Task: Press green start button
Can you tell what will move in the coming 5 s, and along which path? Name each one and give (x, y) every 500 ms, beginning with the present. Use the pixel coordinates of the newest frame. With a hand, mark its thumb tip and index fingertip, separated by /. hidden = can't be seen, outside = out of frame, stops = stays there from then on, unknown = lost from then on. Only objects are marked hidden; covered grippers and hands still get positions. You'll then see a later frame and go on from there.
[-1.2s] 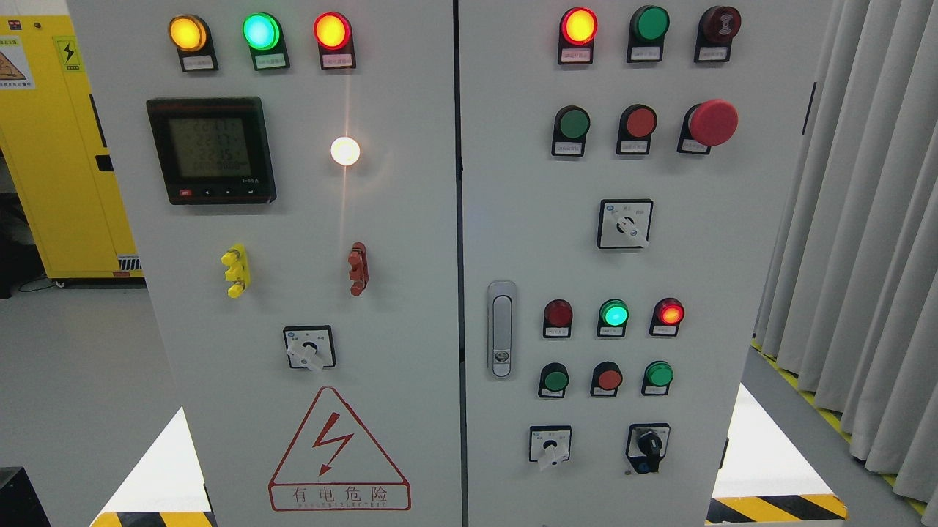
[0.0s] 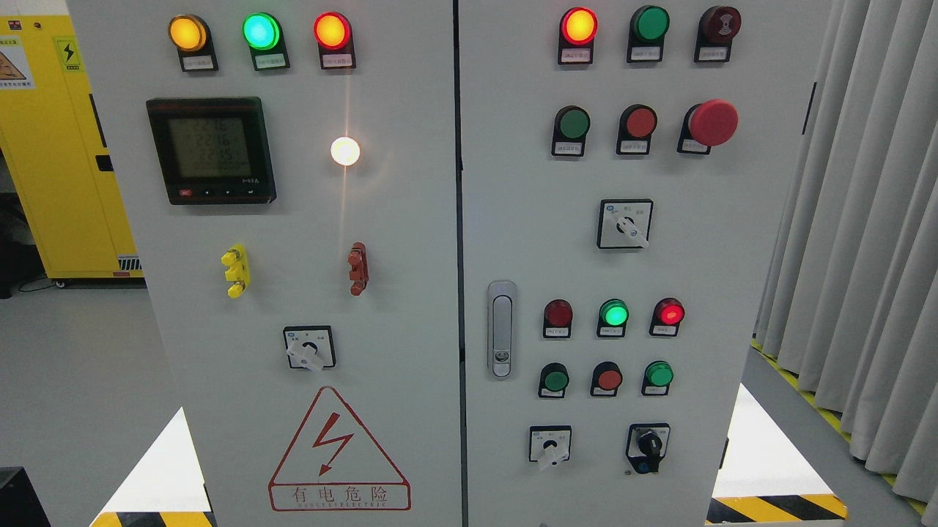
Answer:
robot hand: outside (553, 526)/(555, 498) (568, 507)/(567, 443) (577, 473)/(574, 396) (571, 461)/(565, 387) (565, 452)/(558, 381) (560, 448)/(555, 381) (560, 449)/(555, 384) (562, 454)/(558, 388) (565, 459)/(561, 392) (560, 483)/(568, 409)

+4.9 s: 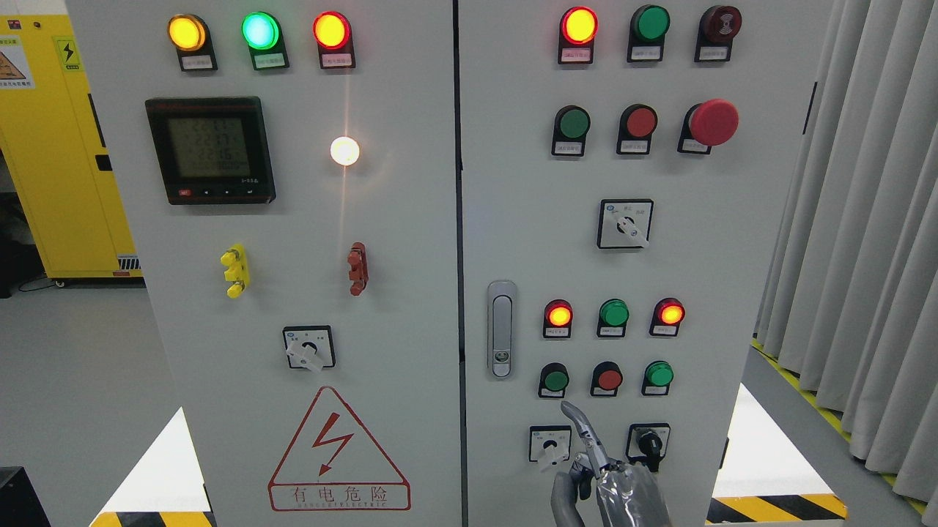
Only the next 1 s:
robot hand: (561, 477)/(564, 404) (557, 508)/(585, 427) (572, 526)/(583, 455)

